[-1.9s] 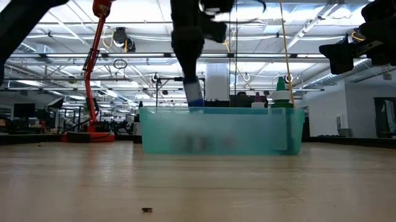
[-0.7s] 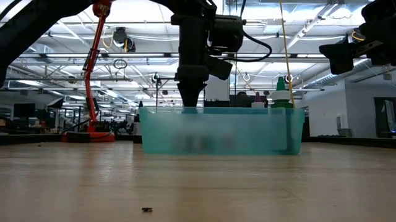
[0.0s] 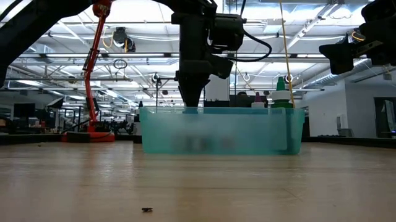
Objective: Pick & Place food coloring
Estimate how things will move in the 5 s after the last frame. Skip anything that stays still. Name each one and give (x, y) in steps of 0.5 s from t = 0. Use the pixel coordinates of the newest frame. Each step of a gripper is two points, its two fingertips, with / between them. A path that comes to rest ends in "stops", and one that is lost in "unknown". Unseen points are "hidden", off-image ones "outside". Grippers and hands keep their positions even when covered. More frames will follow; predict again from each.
black food coloring bottle: (140, 124) (140, 124) (140, 124) (140, 124) (140, 124) (142, 120) (145, 104) (151, 72) (158, 68) (157, 92) (158, 116)
robot's left gripper: (190, 116)/(191, 116) (180, 91)/(180, 89) (167, 75)/(174, 72) (141, 106)/(149, 106) (138, 118)/(146, 119) (138, 127)/(145, 129) (148, 96)/(150, 97) (154, 57)/(151, 55) (163, 76)/(160, 74) (161, 101)/(158, 100) (157, 122)/(154, 121)

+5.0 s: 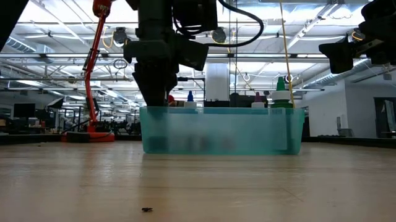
robot's left gripper: (157, 122)/(154, 121) (155, 121)/(146, 120) (164, 48)/(158, 30) (136, 36)/(131, 18) (114, 53)/(102, 34) (108, 72)/(96, 55) stops

